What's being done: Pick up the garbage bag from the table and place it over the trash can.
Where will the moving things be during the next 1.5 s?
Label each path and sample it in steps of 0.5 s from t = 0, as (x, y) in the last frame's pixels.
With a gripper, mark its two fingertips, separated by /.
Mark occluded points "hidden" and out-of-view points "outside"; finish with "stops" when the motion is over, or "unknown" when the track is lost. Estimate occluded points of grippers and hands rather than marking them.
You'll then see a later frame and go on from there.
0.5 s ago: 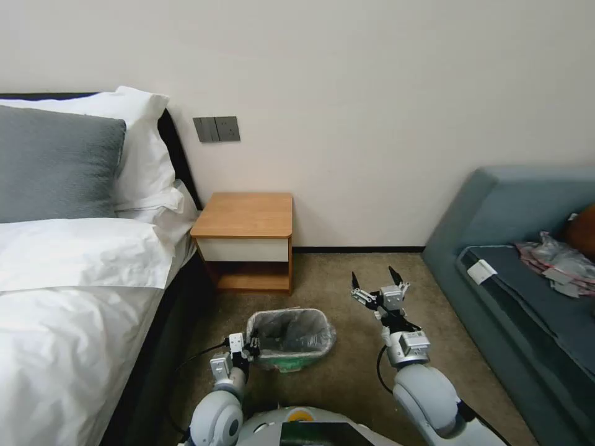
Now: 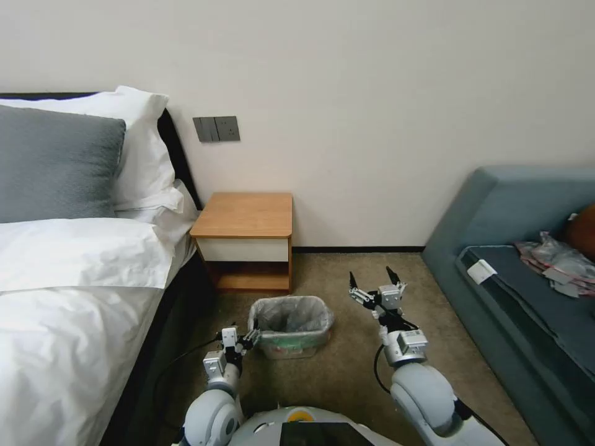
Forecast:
robot's left gripper: (235, 323)/(257, 320) (224, 311)/(254, 307) (191, 284)/(228, 282) (175, 293)/(214, 292)
robot's right gripper: (386, 268)/(350, 273) (385, 269)/(349, 273) (404, 277)/(369, 278) (431, 308)/(391, 306)

